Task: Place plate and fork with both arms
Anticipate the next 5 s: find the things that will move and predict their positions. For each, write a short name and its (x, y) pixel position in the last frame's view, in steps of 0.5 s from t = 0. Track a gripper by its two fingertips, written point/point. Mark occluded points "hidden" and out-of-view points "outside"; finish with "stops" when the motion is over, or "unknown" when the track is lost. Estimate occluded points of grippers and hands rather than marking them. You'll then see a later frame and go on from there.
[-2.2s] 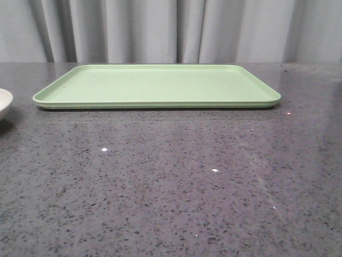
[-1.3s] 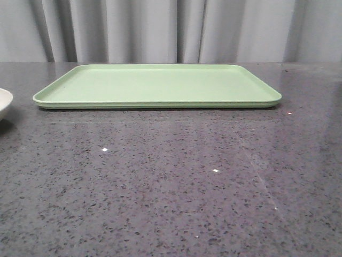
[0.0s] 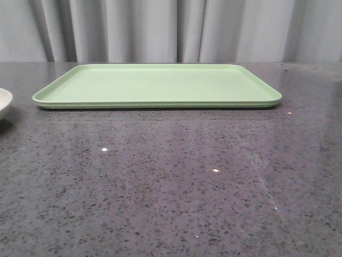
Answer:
pale pink plate: (4, 104) (4, 104) (4, 104) (4, 104) (4, 104) (4, 104) (4, 103) (3, 103) (12, 84) (22, 65) (32, 46)

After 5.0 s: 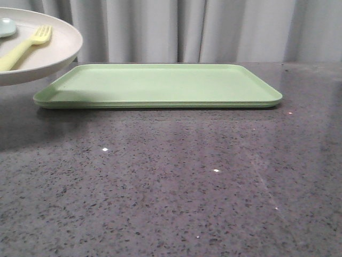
pale pink plate: (32, 46) (95, 40) (150, 52) (166, 67) (165, 76) (166, 79) stops
yellow fork: (22, 49) (110, 43) (169, 54) (183, 68) (181, 78) stops
light blue spoon: (5, 29) (85, 40) (148, 52) (162, 66) (161, 75) (161, 78) stops
robot's left gripper: outside (25, 29)/(27, 28) (106, 50)/(107, 49) (113, 71)/(115, 70) (112, 70)/(117, 68) (106, 72)/(117, 66) (67, 30)/(81, 25) outside/(9, 1) outside outside outside
robot's right gripper: outside outside outside outside outside outside outside outside outside outside (182, 33)/(207, 35)

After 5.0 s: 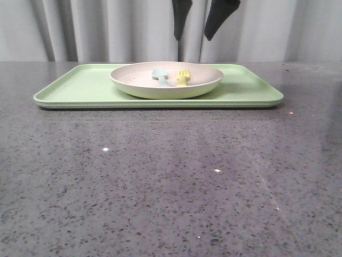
yellow fork: (183, 80) (183, 80) (185, 80) (187, 79) (205, 52) (227, 19) (247, 17) (243, 44) (247, 67) (246, 80) (243, 85)
robot's right gripper: (182, 33)/(207, 35) (178, 63)/(202, 65) (175, 80)/(199, 83) (181, 82)/(192, 83) (184, 81)/(189, 82) (222, 23)/(227, 23) (244, 19)/(249, 19) (239, 49)/(244, 49) (244, 70)/(249, 70) (242, 79)/(246, 79) (238, 81)/(250, 80)

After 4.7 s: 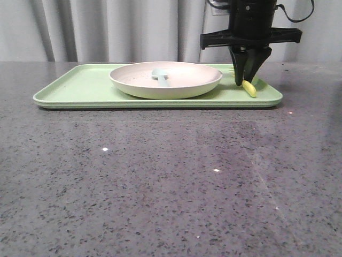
robot's right gripper: (240, 80)/(248, 80) (239, 70)/(251, 69) (252, 21)/(265, 21) (307, 25)/(310, 25) outside outside stops

